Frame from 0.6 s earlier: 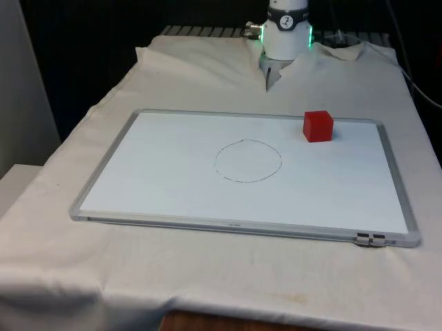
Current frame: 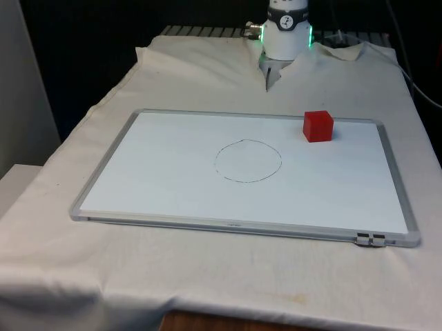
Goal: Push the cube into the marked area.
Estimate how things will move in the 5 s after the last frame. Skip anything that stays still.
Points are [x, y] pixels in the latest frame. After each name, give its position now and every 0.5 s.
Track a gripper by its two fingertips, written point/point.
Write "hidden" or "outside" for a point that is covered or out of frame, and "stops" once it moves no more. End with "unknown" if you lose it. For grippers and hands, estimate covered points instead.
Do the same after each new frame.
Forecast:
red cube: [318, 126] [318, 126] [318, 126] [318, 126] [318, 126] [318, 126] [318, 126] [318, 126] [318, 126] [317, 126] [308, 126]
black robot gripper: outside outside [323, 10]/[327, 10] [349, 32]/[352, 32] [369, 53]/[374, 53] [380, 74]/[384, 74] [384, 99]/[388, 99] [372, 109]/[376, 109] [354, 115]/[358, 115] [338, 119]/[341, 119] [320, 121]/[324, 122]

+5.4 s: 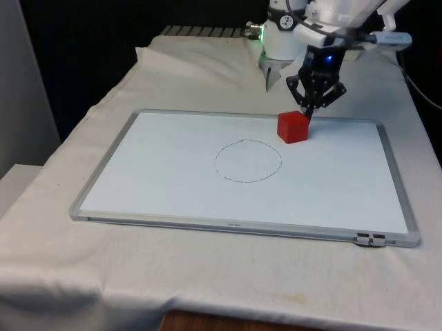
red cube: [293, 127] [277, 129] [262, 131] [251, 135] [244, 139] [241, 144] [241, 149] stops
black robot gripper: [304, 122]/[308, 123] [288, 123]/[291, 124] [271, 125]/[275, 126] [257, 128]/[260, 129] [246, 132]/[249, 134] [238, 136]/[241, 137] [236, 137]/[239, 139] [239, 134]/[243, 137] [244, 129]/[247, 131] [247, 120]/[251, 122] [251, 110]/[254, 112]

